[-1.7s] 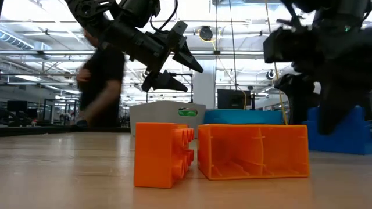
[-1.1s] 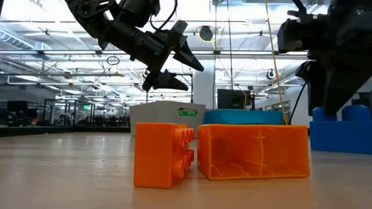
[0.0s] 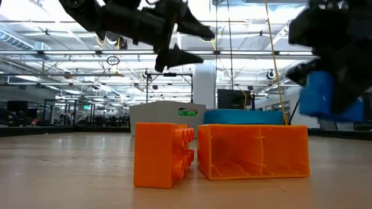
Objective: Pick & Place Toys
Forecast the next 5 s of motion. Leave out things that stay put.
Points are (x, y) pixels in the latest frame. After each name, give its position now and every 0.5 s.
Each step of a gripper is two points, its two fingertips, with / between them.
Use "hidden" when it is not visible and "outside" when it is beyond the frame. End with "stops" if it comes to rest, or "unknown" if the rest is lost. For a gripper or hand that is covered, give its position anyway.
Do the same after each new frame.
blue toy block: (331, 98) (309, 78) (286, 59) (266, 41) (253, 33) (229, 43) (178, 79) (172, 88) (166, 97) (162, 102) (162, 102)
robot's left gripper: (203, 61)/(214, 38) (208, 37)/(218, 8) (249, 49)/(269, 29) (257, 26)/outside (250, 37)/(265, 14) (228, 31)/(235, 24) (172, 81)/(180, 82) (161, 99)/(180, 98) (175, 60)/(188, 47) (200, 53)/(211, 32) (204, 54)/(218, 33)
robot's right gripper: (327, 127)/(316, 128) (278, 55)/(267, 60) (258, 56)/(250, 58) (254, 60)/(247, 62) (244, 49)/(238, 51) (256, 51)/(246, 56) (280, 36)/(266, 47) (278, 36)/(264, 46) (279, 36)/(266, 47) (271, 60)/(256, 66) (232, 142)/(218, 133)

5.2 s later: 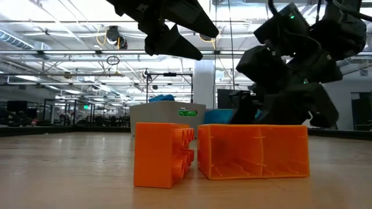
yellow toy block: hidden hidden (227, 109) (260, 29) (253, 24) (246, 21) (227, 38) (172, 74) (151, 96) hidden hidden
robot's left gripper: (203, 56)/(219, 34) (203, 56)/(219, 34) (203, 56)/(219, 33) (220, 47)/(239, 19) (238, 31)/outside (237, 32)/(255, 3) (226, 32)/(233, 23) (173, 68)/(180, 67) (147, 100)/(159, 100) (151, 94)/(172, 92) (161, 69)/(183, 61)
robot's right gripper: (235, 154)/(220, 146) (228, 142)/(220, 140) (229, 118)/(222, 118) (258, 34)/(250, 38) (254, 29)/(247, 33) (252, 22)/(245, 27) (251, 26)/(241, 35) (264, 23)/(245, 38) (264, 28)/(246, 42) (267, 27)/(247, 41) (268, 64)/(235, 75)

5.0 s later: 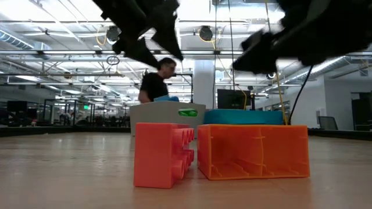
green studded brick: hidden hidden (237, 103) (253, 63) (261, 47) (260, 47) (258, 48) (254, 45) (248, 35) (235, 41) (176, 70)
robot's left gripper: (161, 69)/(183, 61) (171, 63)/(192, 53) (172, 64)/(193, 52) (203, 64)/(225, 40) (223, 61)/(246, 35) (230, 44)/(251, 17) (233, 31)/(253, 11) (237, 28)/(254, 11) (236, 33)/(250, 20) (234, 29)/(238, 25) (170, 55)/(175, 56)
robot's right gripper: (268, 64)/(235, 75) (245, 173)/(218, 161) (242, 136)/(236, 135) (258, 63)/(254, 65) (266, 56)/(263, 57) (266, 53)/(262, 55) (267, 55)/(264, 56) (258, 51)/(255, 53) (253, 40)/(250, 41) (252, 39)/(249, 42) (269, 35)/(258, 44)

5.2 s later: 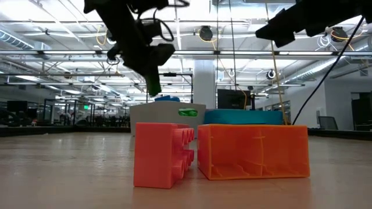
green studded brick: (152, 81) (152, 103) (154, 106) stops
large hollow orange block: (253, 152) (253, 152) (253, 152) (250, 152) (246, 152) (266, 137) (256, 131) (266, 136) (266, 136) (250, 113) (239, 92)
red-orange eight-stud brick: (163, 154) (163, 154) (163, 154) (162, 154) (162, 154) (115, 164) hidden hidden hidden hidden hidden
robot's left gripper: (154, 77)/(159, 77) (152, 85)/(167, 85) (157, 83)/(174, 81) (178, 65)/(195, 56) (188, 62)/(204, 51) (197, 59)/(212, 43) (201, 62)/(211, 42) (198, 59)/(210, 42) (199, 59)/(211, 43) (198, 59)/(210, 43) (219, 61)/(234, 41)
robot's right gripper: (268, 34)/(257, 42) (267, 27)/(255, 39) (358, 7)/(275, 54) (308, 157)/(245, 146) (268, 182)/(239, 169) (230, 147)/(230, 147) (244, 72)/(244, 72) (266, 93)/(263, 93) (273, 155)/(255, 149) (262, 151)/(252, 147) (237, 87)/(233, 79)

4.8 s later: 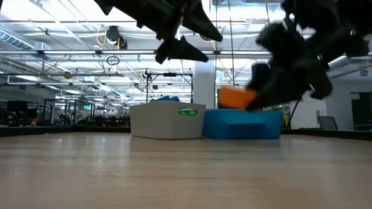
large hollow orange block: (241, 99) (236, 81) (231, 63) (199, 69) (155, 88) (146, 96) (144, 102) stops
robot's left gripper: (207, 58)/(220, 40) (232, 60)/(247, 37) (237, 53)/(244, 40) (198, 70)/(206, 65) (155, 87)/(163, 88) (145, 99)/(156, 101) (146, 84)/(167, 80) (149, 78)/(149, 38) outside (23, 146)/outside outside
robot's right gripper: (245, 120)/(237, 115) (235, 65)/(233, 55) (235, 63)/(234, 53) (238, 67)/(237, 57) (238, 67)/(237, 58) (236, 67)/(235, 60) (236, 68)/(233, 62) (236, 69)/(234, 63) (229, 66)/(230, 62) (229, 63)/(226, 62) (229, 61)/(226, 61)

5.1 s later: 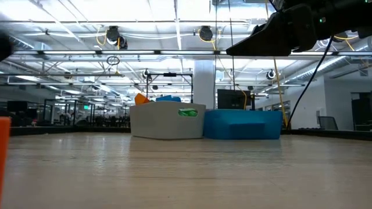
red-orange eight-stud brick: (2, 164) (2, 164) (49, 166) (225, 173) (239, 171) (240, 169) (221, 99) (191, 1) hidden hidden hidden
robot's left gripper: outside outside outside (132, 124)/(127, 122) (194, 101)/(184, 73) (221, 154)/(204, 155) (236, 65)/(234, 50) (164, 16)/(168, 14) (162, 91)/(167, 91) (163, 97)/(175, 94) (133, 32)/(139, 20)
robot's right gripper: (229, 61)/(226, 61) (229, 61)/(226, 61) (229, 60)/(226, 61) (229, 60)/(226, 61) (229, 60)/(226, 61) (229, 61)/(227, 62) (229, 61)/(227, 62) (229, 62)/(227, 62) (230, 65)/(227, 64) (231, 68)/(228, 66) (252, 41)/(248, 40)

